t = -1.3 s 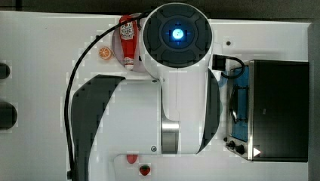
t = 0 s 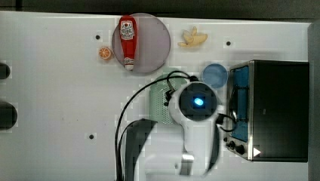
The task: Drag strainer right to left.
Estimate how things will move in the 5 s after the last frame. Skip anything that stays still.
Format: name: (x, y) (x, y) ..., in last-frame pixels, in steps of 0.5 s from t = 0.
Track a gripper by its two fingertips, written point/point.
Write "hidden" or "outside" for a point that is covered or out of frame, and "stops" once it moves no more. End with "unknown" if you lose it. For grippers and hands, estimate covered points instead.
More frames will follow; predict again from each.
green oval strainer: (170, 103) (170, 103) (170, 103) (169, 103) (160, 103) (141, 106) (122, 108) (111, 104) (87, 102) (72, 102) (63, 102)
gripper: (186, 126)/(172, 102) (174, 122)/(167, 99) (165, 118)/(161, 97) (159, 122)/(157, 102) (147, 118)/(145, 99) (124, 120)/(122, 100) (111, 124)/(109, 104) (98, 114)/(98, 94) (84, 114)/(84, 94) (63, 115)/(64, 95) (52, 119)/(52, 98)

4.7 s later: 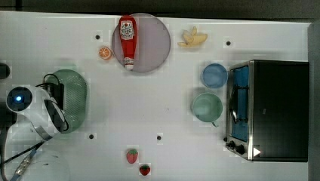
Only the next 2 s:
gripper: (55, 114)/(56, 94) (55, 124)/(54, 104) (60, 113)/(52, 88) (154, 97)/(134, 61) (248, 124)/(234, 87)

